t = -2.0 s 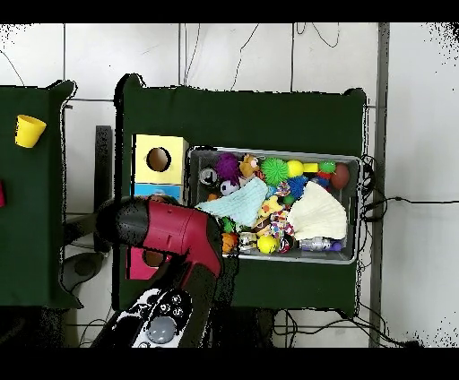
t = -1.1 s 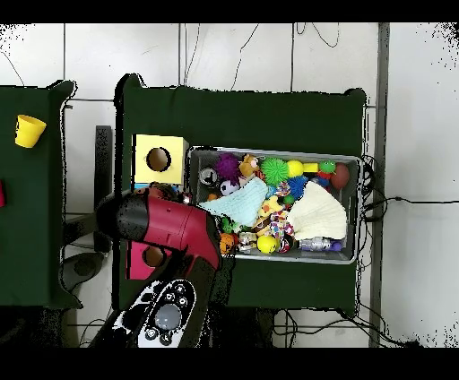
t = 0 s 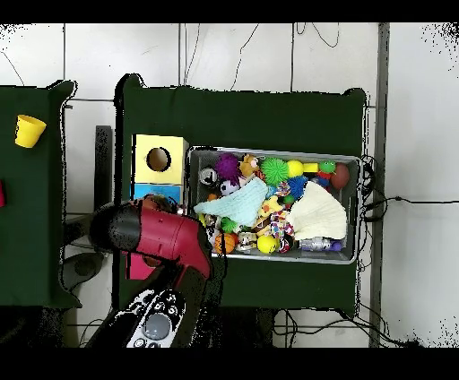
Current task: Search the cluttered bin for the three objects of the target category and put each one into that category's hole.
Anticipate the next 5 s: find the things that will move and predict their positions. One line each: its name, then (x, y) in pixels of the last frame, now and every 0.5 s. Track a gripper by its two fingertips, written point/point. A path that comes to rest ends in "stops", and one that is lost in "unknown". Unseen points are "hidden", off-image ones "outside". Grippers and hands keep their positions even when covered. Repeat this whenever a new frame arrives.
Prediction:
gripper: (171, 200)/(185, 204) (153, 213)/(167, 217) (156, 211)/(170, 216) (186, 199)/(199, 206) (229, 194)/(242, 203) (261, 205)/(273, 214) (285, 217)/(297, 224) (278, 210)/(291, 215) (284, 198)/(297, 202) (297, 191)/(310, 192) (302, 178)/(315, 179)

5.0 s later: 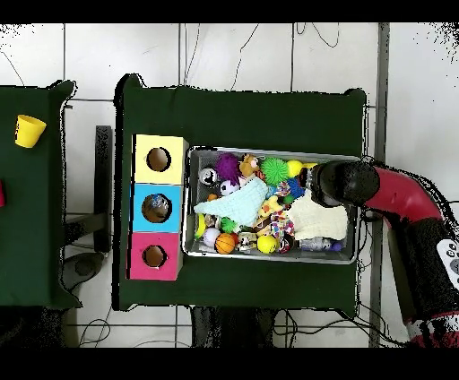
gripper: (302, 177)/(315, 178) (311, 168)/(324, 169) (321, 168)/(335, 169) (327, 179)/(340, 180) (323, 179)/(336, 180) (314, 177)/(327, 177) (314, 172)/(327, 172) (309, 177)/(322, 177) (310, 184)/(323, 183) (313, 185)/(326, 185) (311, 187)/(324, 187)

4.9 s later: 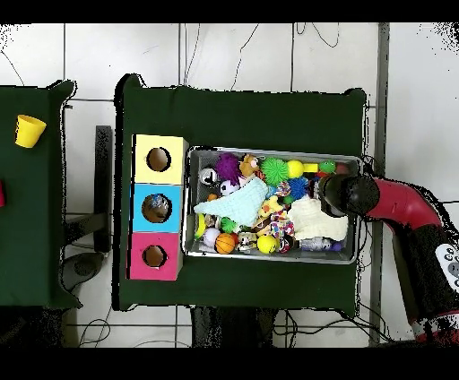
cream knitted cloth: (318, 218) (318, 218) (317, 218) (317, 218) (317, 216) (317, 211) (314, 209) (307, 215) (302, 224) (301, 224) (301, 220)
blue spiky ball: (298, 188) (298, 188) (299, 188) (299, 188) (301, 186) (302, 184) (298, 181) (291, 185) (290, 196) (295, 195) (305, 189)
gripper: (311, 187)/(324, 187) (311, 186)/(324, 186) (313, 187)/(321, 187) (314, 186)/(322, 186) (317, 182)/(325, 182) (319, 179)/(328, 178) (318, 177)/(327, 176) (312, 182)/(322, 181) (307, 195)/(316, 194) (307, 201)/(318, 200) (308, 203)/(323, 201)

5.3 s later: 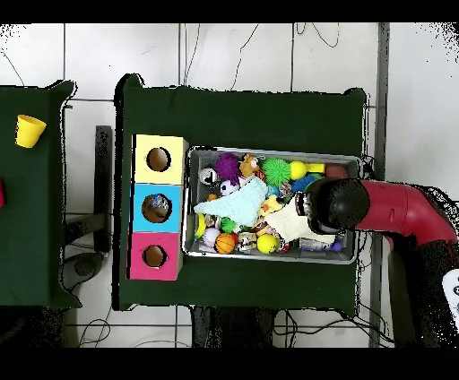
cream knitted cloth: (301, 220) (301, 219) (301, 219) (301, 219) (304, 219) (306, 219) (307, 219) (310, 216) (308, 215) (301, 212) (296, 208)
gripper: (308, 202)/(323, 201) (314, 196)/(329, 195) (318, 195)/(332, 195) (318, 199)/(332, 199) (325, 201)/(339, 202) (329, 202)/(343, 203) (331, 197)/(341, 198) (333, 196)/(343, 197) (330, 195)/(340, 196) (309, 189)/(320, 188) (296, 178)/(307, 177)

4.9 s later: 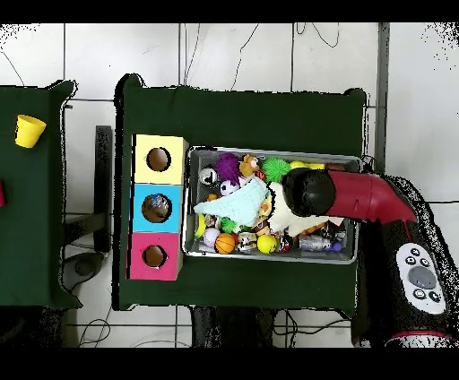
gripper: (297, 181)/(308, 180) (307, 167)/(307, 167) (340, 155)/(340, 155) (373, 142)/(373, 142) (384, 155)/(384, 155) (359, 172)/(359, 172) (338, 176)/(338, 176) (328, 178)/(328, 178) (313, 192)/(322, 193) (305, 193)/(318, 196) (303, 184)/(317, 187)

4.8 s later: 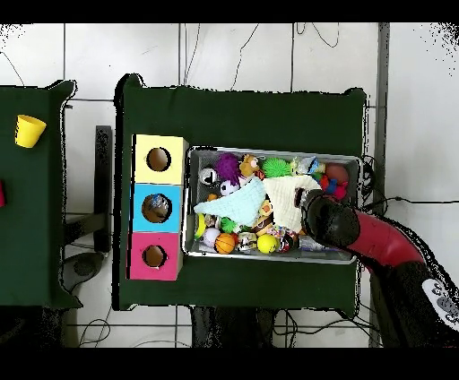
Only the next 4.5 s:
gripper: (303, 187)/(316, 190) (304, 176)/(318, 178) (313, 163)/(327, 166) (318, 154)/(332, 157) (311, 156)/(325, 159) (310, 155)/(324, 158) (314, 161)/(326, 164) (308, 161)/(321, 165) (293, 161)/(307, 164) (270, 159)/(284, 161)

